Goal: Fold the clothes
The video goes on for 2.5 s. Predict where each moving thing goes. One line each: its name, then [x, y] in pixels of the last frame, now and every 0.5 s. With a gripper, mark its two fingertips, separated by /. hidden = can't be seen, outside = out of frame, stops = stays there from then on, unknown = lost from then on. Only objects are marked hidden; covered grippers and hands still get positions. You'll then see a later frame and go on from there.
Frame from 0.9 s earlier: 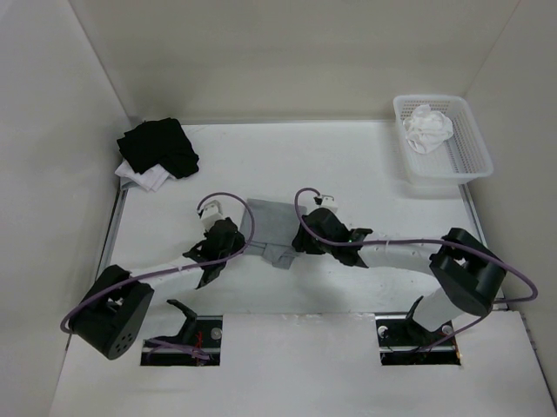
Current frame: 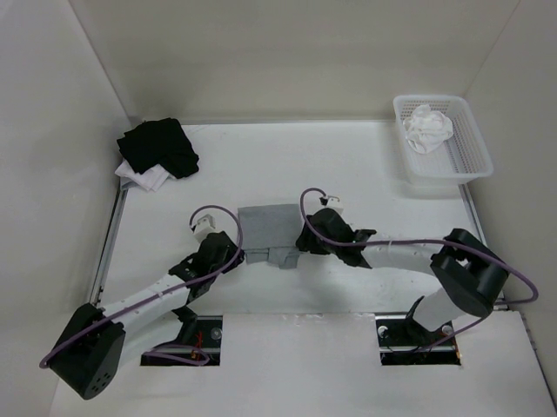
robot's left gripper: [235, 255]/[242, 251] [258, 217]/[260, 216] [254, 210]/[257, 208] [229, 203]/[243, 196] [200, 236]/[217, 224] [199, 244]/[216, 230]
robot's right gripper: [297, 242]/[308, 243] [291, 212]/[291, 212] [292, 207]/[292, 207] [292, 186]/[303, 190] [334, 192]/[351, 199] [344, 188]/[360, 197]

